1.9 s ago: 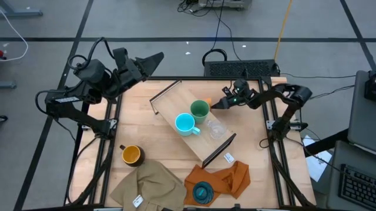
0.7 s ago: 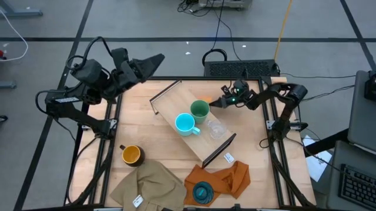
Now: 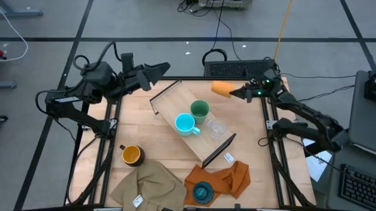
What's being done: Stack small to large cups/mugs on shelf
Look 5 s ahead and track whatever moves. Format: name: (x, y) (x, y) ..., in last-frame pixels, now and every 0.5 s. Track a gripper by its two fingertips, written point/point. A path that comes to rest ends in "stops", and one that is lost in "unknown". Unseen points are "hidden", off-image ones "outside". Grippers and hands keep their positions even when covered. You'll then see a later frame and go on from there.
orange plastic cup: (223, 89) (241, 94) (260, 114) (262, 123) (262, 132) (259, 142) (248, 155) (237, 167) (226, 169) (219, 167) (216, 165)
robot's left gripper: (168, 62)/(170, 64) (170, 67)/(173, 70) (177, 96)/(178, 98) (191, 133)/(193, 137) (211, 144)/(212, 143) (217, 150)/(218, 146) (216, 155)/(218, 147) (214, 168)/(219, 158) (217, 173)/(222, 162) stops
robot's right gripper: (229, 92)/(229, 92) (248, 100)/(248, 100) (272, 118)/(272, 118) (272, 127)/(272, 127) (280, 133)/(280, 133) (270, 138)/(270, 138) (259, 157)/(259, 157) (248, 159)/(248, 159) (235, 160)/(235, 160) (230, 157)/(230, 157) (228, 157)/(228, 157)

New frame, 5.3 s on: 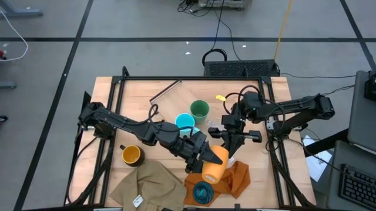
orange plastic cup: (215, 164) (216, 164) (216, 163) (217, 162) (217, 154) (213, 142) (194, 121) (193, 125) (196, 131) (200, 137) (201, 138)
robot's left gripper: (217, 172)/(222, 163) (217, 172)/(223, 163) (217, 172)/(223, 163) (218, 171)/(222, 163) (222, 158)/(224, 156) (220, 144)/(223, 150) (194, 114)/(204, 124) (193, 121)/(204, 132) (194, 126)/(205, 138) (197, 133)/(209, 144) (198, 132)/(210, 142)
robot's right gripper: (227, 156)/(227, 156) (229, 156)/(227, 156) (232, 153)/(222, 152) (229, 143)/(219, 142) (228, 124)/(220, 121) (237, 113)/(229, 111) (244, 107)/(236, 104) (249, 101)/(241, 98) (249, 90)/(242, 87) stops

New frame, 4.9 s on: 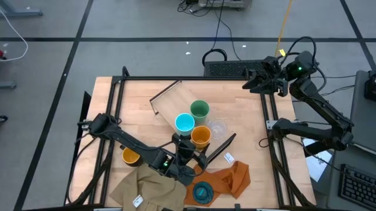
orange plastic cup: (201, 137) (203, 139) (205, 140) (205, 142) (206, 143) stops
robot's left gripper: (198, 132)/(210, 143) (200, 134)/(212, 144) (201, 136)/(213, 146) (202, 138)/(214, 150) (202, 137)/(215, 150) (202, 137)/(215, 150) (202, 137)/(215, 151) (202, 137)/(214, 150) (200, 141)/(212, 155) (196, 143)/(208, 157) (194, 149)/(205, 164)

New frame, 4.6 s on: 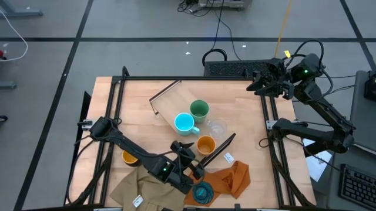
robot's left gripper: (195, 143)/(206, 157) (196, 154)/(207, 169) (198, 178)/(205, 194) (175, 163)/(179, 171) (171, 153)/(172, 153) (171, 138)/(171, 138) (170, 130)/(171, 131) (170, 130)/(170, 131) (158, 142)/(158, 143) (139, 171)/(139, 171) (137, 172)/(137, 172)
robot's right gripper: (255, 93)/(247, 89) (254, 93)/(247, 89) (257, 94)/(250, 90) (267, 103)/(259, 99) (271, 120)/(262, 117) (295, 116)/(287, 113) (243, 155)/(238, 154) (219, 165)/(215, 162) (212, 181)/(209, 178) (217, 191)/(213, 188) (215, 192)/(211, 188)

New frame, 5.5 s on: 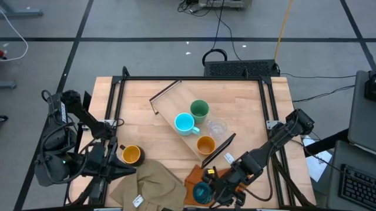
translucent teal tumbler: (203, 192) (203, 192) (203, 192) (203, 190) (203, 179) (200, 160) (198, 141) (201, 101) (201, 82) (197, 80) (193, 80)
robot's left gripper: (137, 171)/(137, 172) (137, 170)/(137, 171) (137, 170)/(137, 171) (137, 170)/(137, 171) (138, 168)/(138, 169) (137, 153)/(137, 153) (136, 139)/(137, 140) (135, 132)/(135, 132) (139, 125)/(139, 126) (142, 131)/(142, 132) (147, 136)/(147, 136)
robot's right gripper: (216, 199)/(211, 196) (215, 198)/(210, 194) (213, 200)/(209, 197) (211, 198)/(211, 198) (211, 195)/(211, 195) (208, 187)/(208, 187) (209, 157)/(209, 157) (214, 106)/(214, 106) (206, 82)/(206, 82) (200, 78)/(200, 78) (197, 82)/(197, 82)

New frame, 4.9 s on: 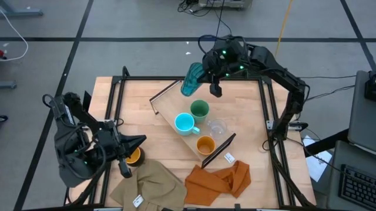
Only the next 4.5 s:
translucent teal tumbler: (193, 79) (193, 85) (191, 86) (190, 88) (188, 89) (187, 91) (188, 89) (187, 86) (186, 85) (186, 84)
robot's right gripper: (198, 81)/(198, 81) (196, 87)/(196, 87) (195, 85)/(195, 85) (192, 91)/(192, 91) (190, 92)/(190, 92) (190, 93)/(190, 93) (190, 93)/(190, 92) (191, 96)/(190, 93) (188, 95)/(187, 92) (187, 92)/(187, 91)

